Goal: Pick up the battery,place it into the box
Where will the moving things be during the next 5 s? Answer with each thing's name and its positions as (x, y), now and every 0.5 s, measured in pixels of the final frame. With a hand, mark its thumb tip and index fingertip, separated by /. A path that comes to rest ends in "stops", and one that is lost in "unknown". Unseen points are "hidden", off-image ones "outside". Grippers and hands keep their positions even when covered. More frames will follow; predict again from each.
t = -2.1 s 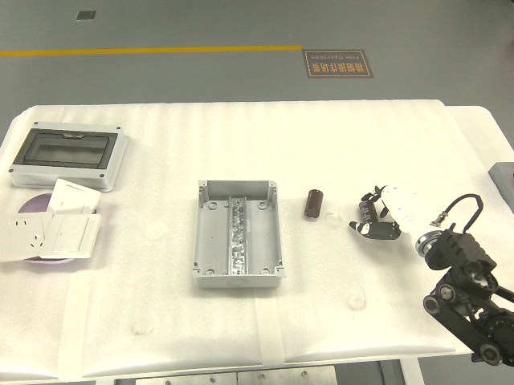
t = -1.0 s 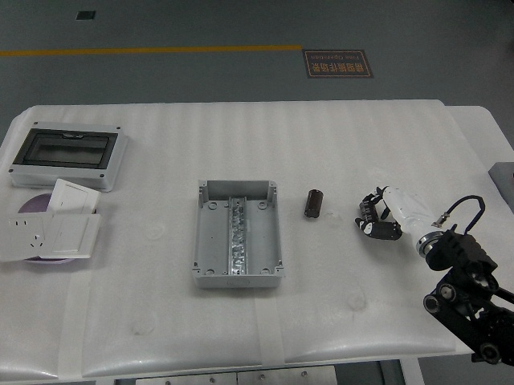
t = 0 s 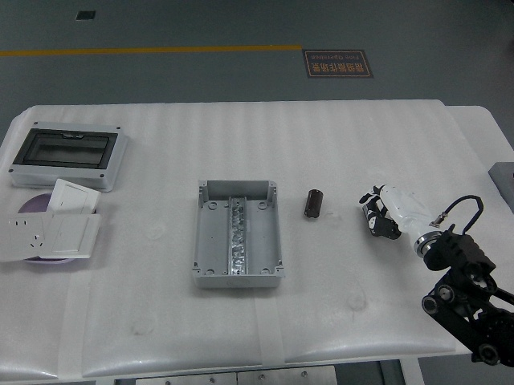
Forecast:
dark cylindrical battery with printed label: (372, 217) (369, 220) (370, 220) (370, 220) (370, 220) (370, 219) (369, 217) (367, 214) (344, 190) (277, 155) (255, 184)
right robot hand: (367, 207)/(360, 201) (383, 192)/(373, 183) (382, 198)/(378, 181) (382, 221)/(382, 160) (383, 244)/(360, 190) (374, 240)/(350, 195) (371, 233)/(352, 200) (367, 229)/(351, 201) (342, 207)/(331, 176) (272, 174)/(266, 137) (251, 204)/(243, 168)

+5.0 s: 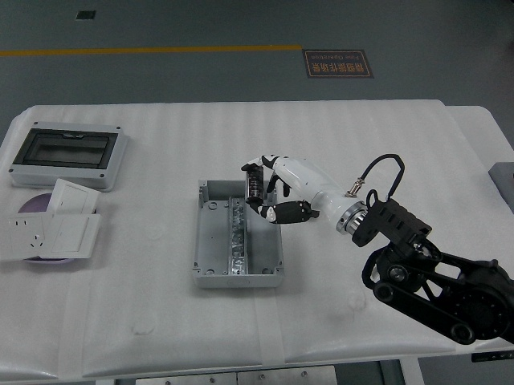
dark cylindrical battery with printed label: (255, 184) (266, 201) (269, 205) (266, 204) (259, 213) stops
dark brown cylindrical battery: hidden hidden hidden hidden (313, 204) (313, 204) (313, 204) (313, 204) (313, 204) (314, 204) (306, 188)
right robot hand: (251, 204)/(243, 168) (263, 218)/(254, 185) (264, 222)/(256, 190) (262, 219)/(256, 186) (279, 218)/(273, 177) (320, 211)/(322, 173) (313, 218)/(312, 181) (309, 221)/(309, 185) (308, 219)/(309, 188) (308, 215)/(309, 189) (299, 199)/(302, 172)

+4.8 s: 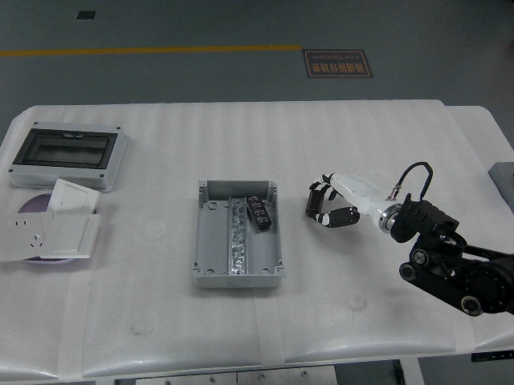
dark brown cylindrical battery: (315, 204) (293, 165) (252, 191) (260, 228) (263, 249) stops
right robot hand: (308, 213)/(310, 188) (285, 176)/(289, 148) (247, 205)/(247, 172) (249, 215)/(246, 175) (282, 197)/(286, 153) (360, 145)/(380, 107) (428, 100)/(452, 73) (447, 86)/(468, 64) (435, 95)/(453, 76) (418, 107)/(430, 91) (409, 110)/(417, 95)

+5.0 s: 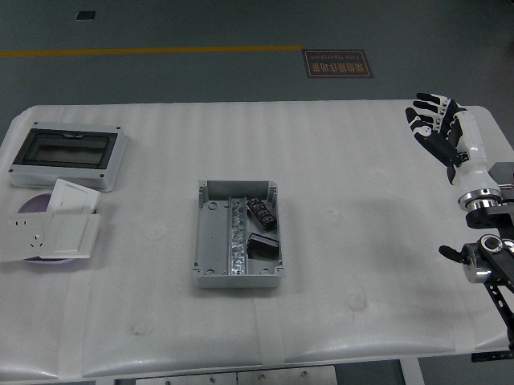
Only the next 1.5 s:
right robot hand: (409, 110)/(417, 95) (414, 97)/(418, 87) (419, 92)/(423, 83) (417, 88)/(420, 79)

